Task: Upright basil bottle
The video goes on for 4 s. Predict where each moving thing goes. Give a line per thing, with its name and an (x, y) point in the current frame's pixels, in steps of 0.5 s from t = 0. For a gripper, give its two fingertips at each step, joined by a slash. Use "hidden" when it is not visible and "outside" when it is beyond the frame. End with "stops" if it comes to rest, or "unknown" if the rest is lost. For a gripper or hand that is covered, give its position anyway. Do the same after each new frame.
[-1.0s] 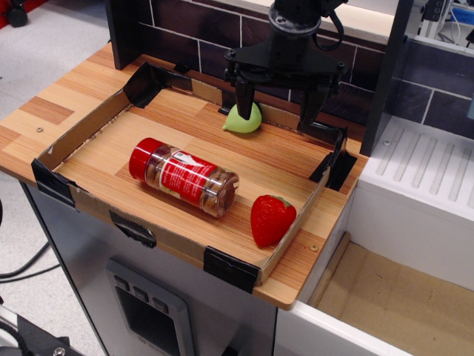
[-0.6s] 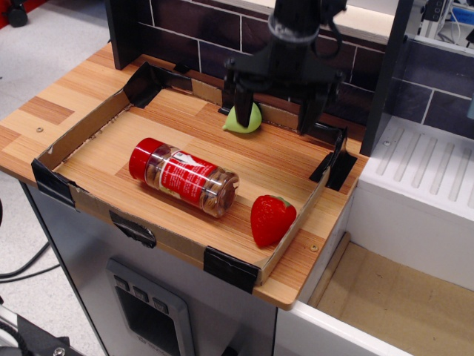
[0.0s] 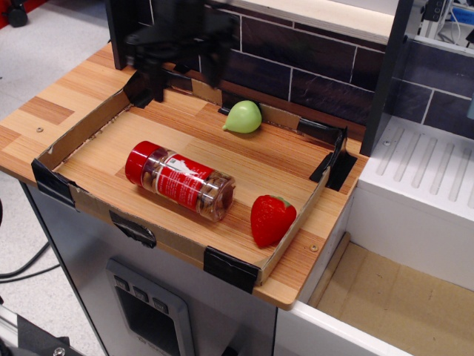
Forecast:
red-capped basil bottle: (181, 180) (184, 177) (184, 177) (181, 180) (181, 181) (183, 179) (160, 140) (144, 118) (148, 125)
black robot gripper: (159, 102)/(214, 89) (125, 141)/(176, 118) (123, 165)/(166, 134) (130, 175)/(167, 141) (133, 194)/(170, 159) (136, 186)/(173, 153) (118, 133)/(157, 105) (105, 106)/(154, 83) (118, 108)/(172, 94)

